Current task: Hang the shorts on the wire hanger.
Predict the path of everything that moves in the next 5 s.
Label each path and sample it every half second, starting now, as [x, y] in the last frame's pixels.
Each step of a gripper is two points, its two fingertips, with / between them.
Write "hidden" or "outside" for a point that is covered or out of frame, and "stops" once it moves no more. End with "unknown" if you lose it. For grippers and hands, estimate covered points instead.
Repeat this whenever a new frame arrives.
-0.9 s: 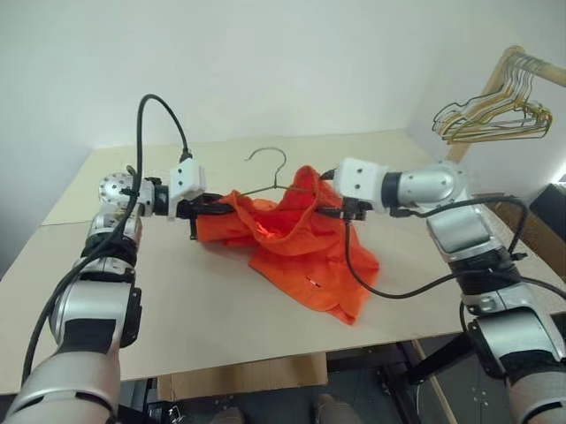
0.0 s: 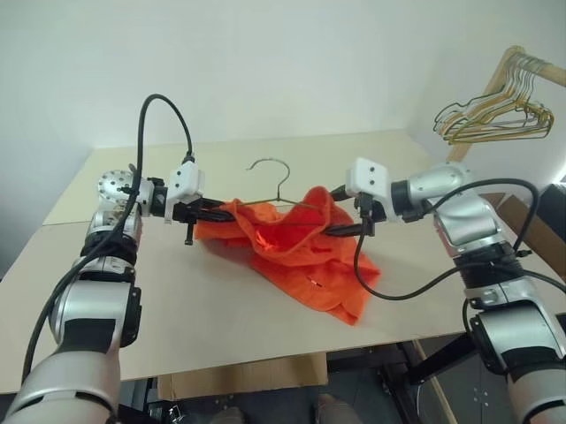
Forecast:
orange shorts: [299, 250] [299, 249] [299, 248] [300, 249] [301, 252] [298, 252] [297, 252] [298, 252] [299, 253] [302, 256] [314, 245]
wire hanger: [277, 204] [277, 200] [280, 192] [287, 183] [287, 180] [285, 180] [287, 180] [290, 181] [291, 183] [296, 190] [331, 165]
left gripper: [233, 207]/[236, 218] [233, 198]/[238, 215] [225, 190]/[230, 211] [209, 195]/[216, 213] [207, 205]/[213, 218] [211, 207]/[214, 215] [209, 208]/[212, 213] [207, 209]/[211, 216] [207, 212]/[213, 225] [187, 204]/[192, 217] [146, 148]/[152, 159]
right gripper: [327, 195]/[323, 231] [325, 208]/[322, 224] [328, 212]/[325, 219] [336, 210]/[333, 216] [338, 209]/[335, 216] [335, 209]/[333, 216] [337, 209]/[334, 216] [339, 210]/[336, 216] [340, 211]/[337, 217] [343, 217]/[341, 223] [367, 203]/[364, 208]

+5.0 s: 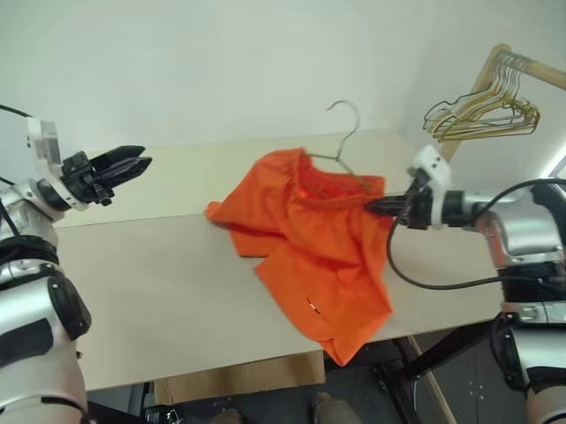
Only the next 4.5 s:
orange shorts: [314, 245] [387, 240] [499, 219] [497, 217] [494, 223] [503, 229] [505, 235] [512, 259] [527, 281] [536, 288]
wire hanger: [331, 165] [445, 175] hidden hidden hidden hidden hidden hidden hidden hidden
left gripper: [146, 148]/[152, 159] [198, 147]/[203, 162] [226, 144]/[229, 162] [227, 152]/[231, 170] [231, 158]/[234, 175] [232, 160]/[235, 177] [223, 169]/[227, 186] [180, 210]/[187, 226] [160, 235]/[169, 250] [157, 234]/[168, 250]
right gripper: [367, 203]/[364, 208] [456, 208]/[454, 213] outside outside outside outside outside [377, 200]/[361, 231] [375, 212]/[360, 243] [374, 218]/[360, 249]

